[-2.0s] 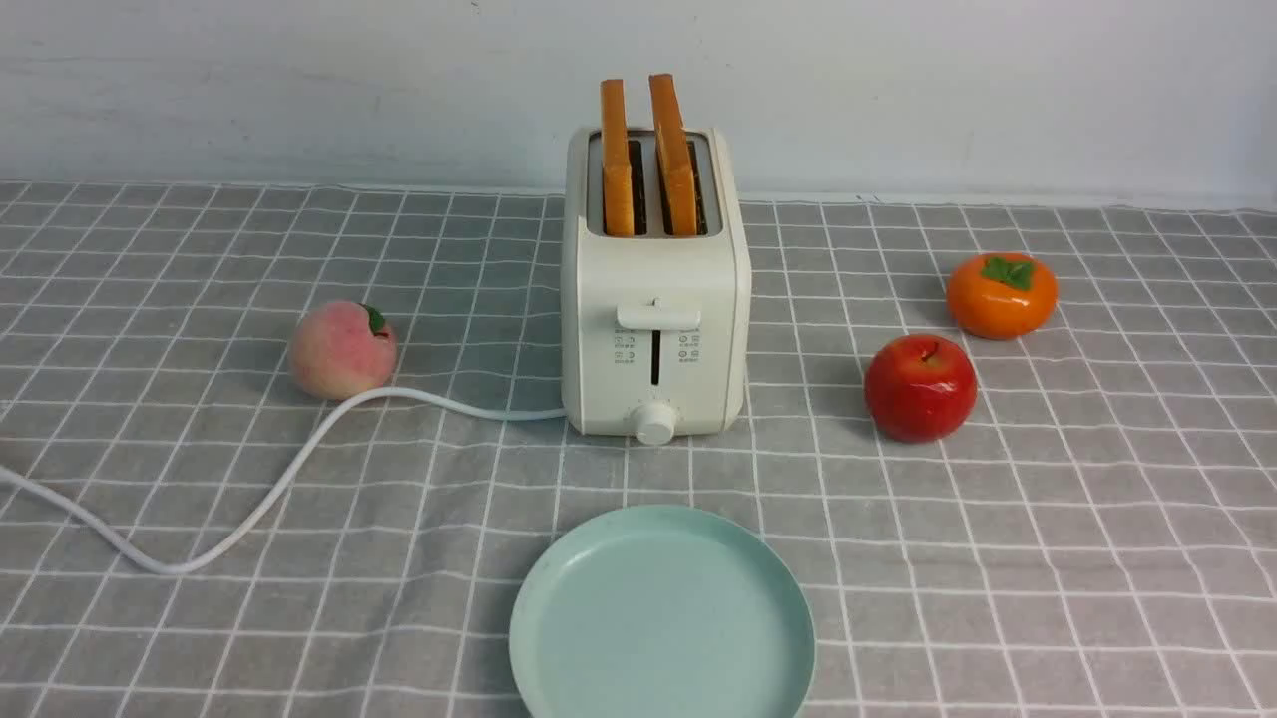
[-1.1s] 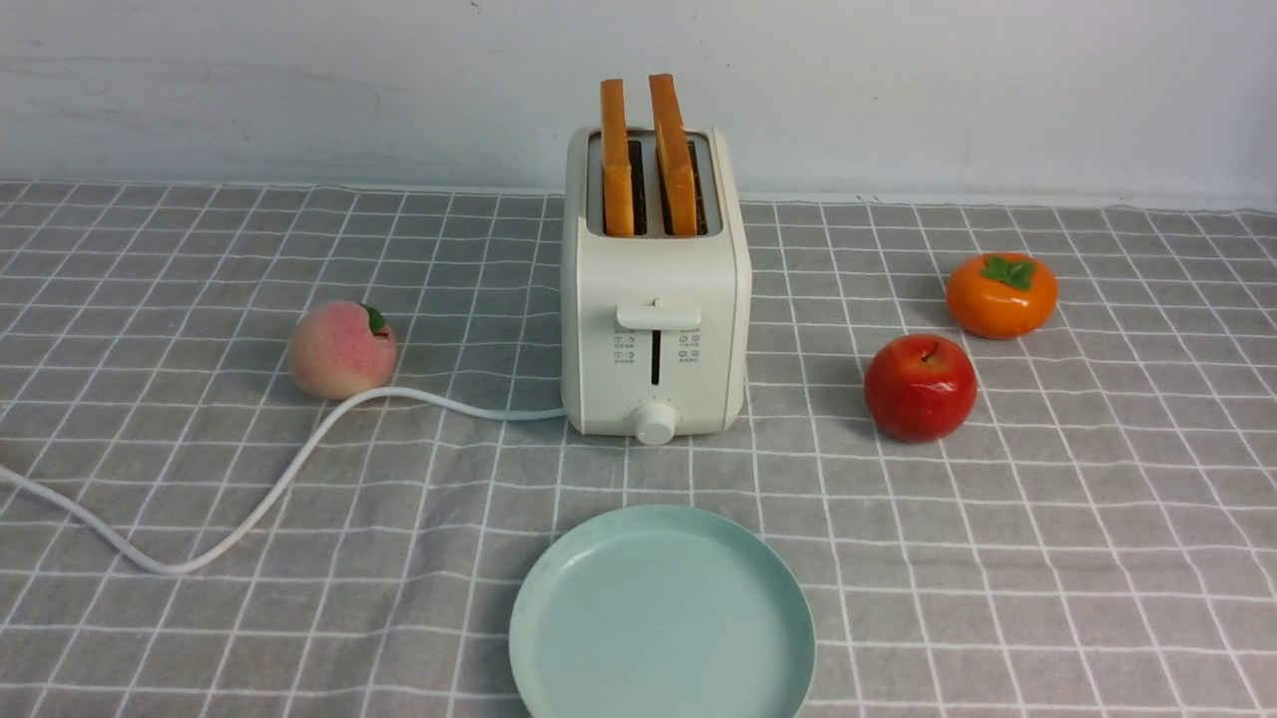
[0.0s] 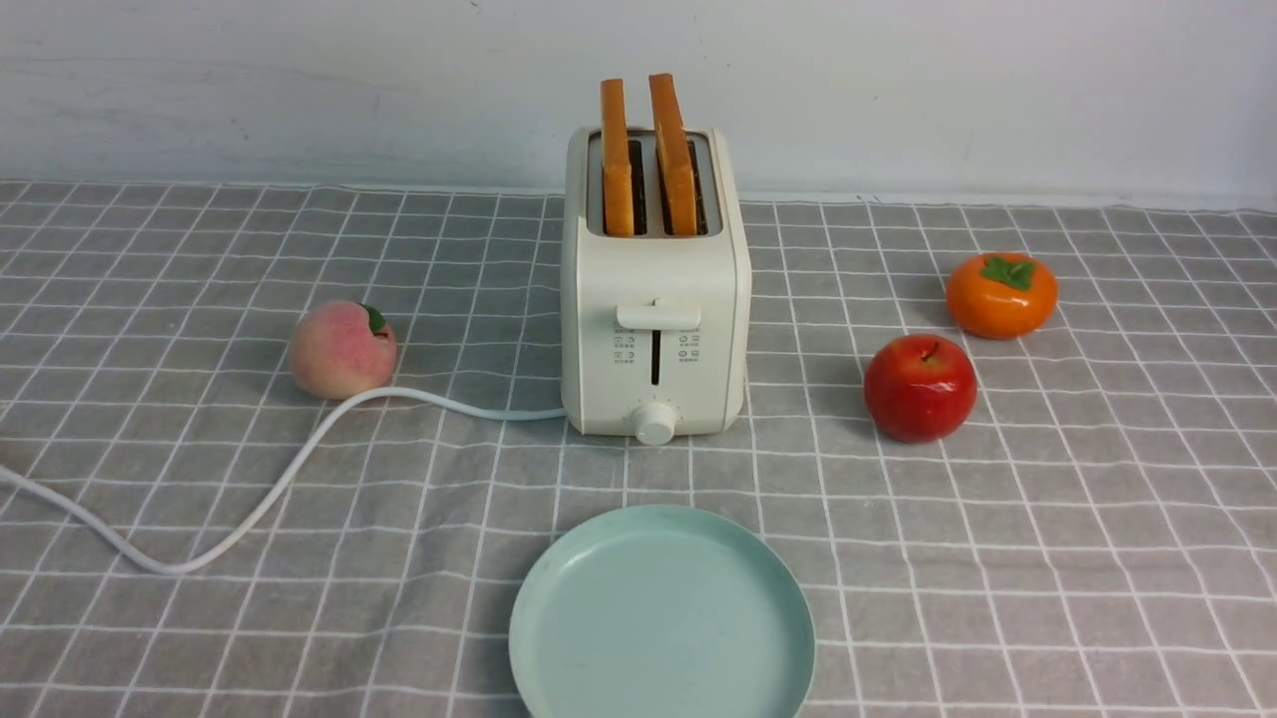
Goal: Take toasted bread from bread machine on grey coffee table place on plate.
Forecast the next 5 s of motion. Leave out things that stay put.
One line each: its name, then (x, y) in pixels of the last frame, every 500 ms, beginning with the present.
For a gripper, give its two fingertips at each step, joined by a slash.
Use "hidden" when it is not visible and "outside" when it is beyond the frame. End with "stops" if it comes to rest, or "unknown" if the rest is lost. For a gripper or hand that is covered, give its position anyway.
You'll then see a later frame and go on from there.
toast slice: (617, 170) (617, 170) (617, 170) (617, 170) (614, 168) (611, 167) (598, 130) (604, 209) (644, 462) (656, 564) (650, 610)
robot's left gripper: outside outside (13, 485)/(13, 485) (365, 269)/(365, 269) (558, 136)/(562, 136) (582, 174)/(642, 165) (609, 169)/(618, 168) (514, 28)/(528, 26) (615, 476)/(626, 471) (617, 568)/(639, 557) (517, 639)/(565, 637)
robot's right gripper: outside outside outside outside outside outside outside outside outside (1272, 599)/outside outside

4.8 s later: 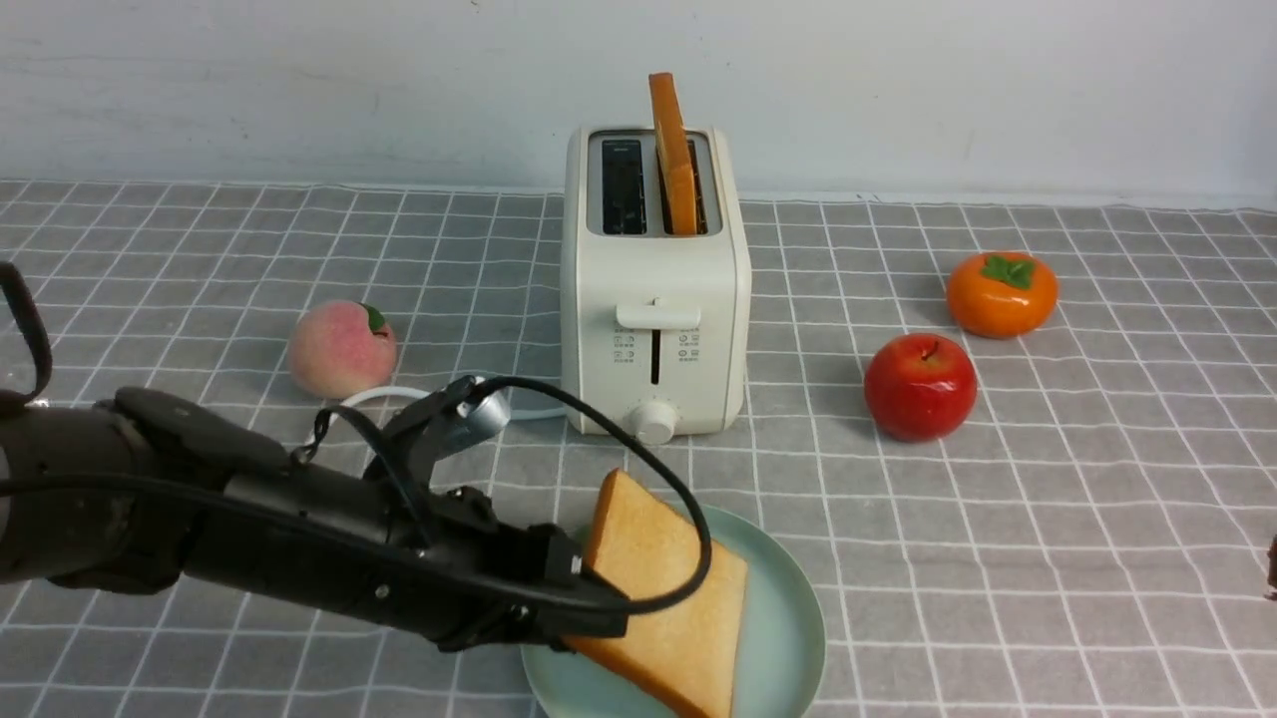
toast slice: (654, 598) (645, 628) (645, 628) (645, 628) (645, 628) (645, 628) (639, 630) (619, 636) stops
toast slice: (674, 166) (674, 166) (678, 157) (681, 148) (682, 186) (669, 411) (655, 592) (646, 602) (660, 616) stops
light green plate: (672, 624) (672, 624) (672, 624) (672, 624) (672, 624) (672, 624) (667, 626) (646, 634) stops
robot's left gripper: (581, 624)/(626, 617) (369, 651)/(381, 651) (147, 627)/(147, 627) outside outside outside outside outside outside (81, 669)/(81, 669) (83, 641)/(83, 641)
robot's right gripper: (1275, 568)/outside (1162, 403)/(1189, 406) (764, 158)/(824, 148) (635, 161)/(708, 147) (713, 56)/(731, 51) (777, 204)/(795, 201) (673, 552)/(686, 552) (673, 557)/(722, 553) (890, 334)/(945, 306) outside outside

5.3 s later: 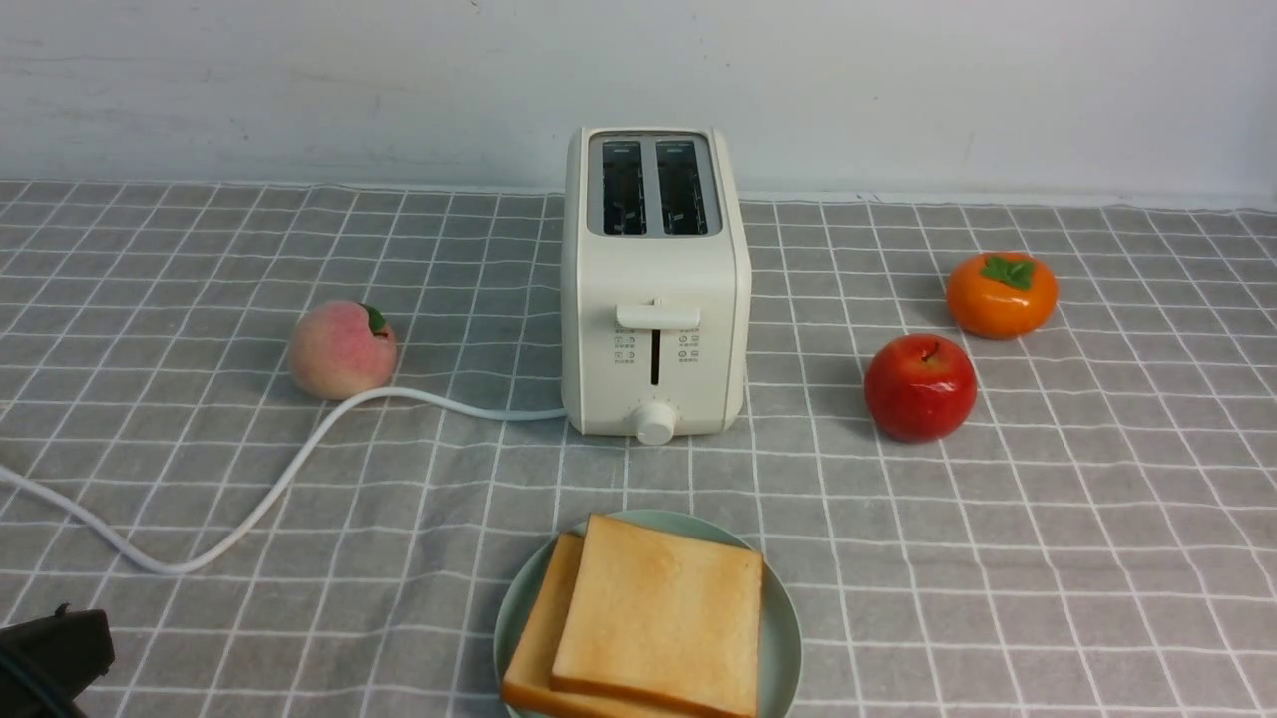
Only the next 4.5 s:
robot's left gripper: (83, 638)/(83, 638) (81, 638)/(85, 638) (48, 674)/(56, 674) outside stops

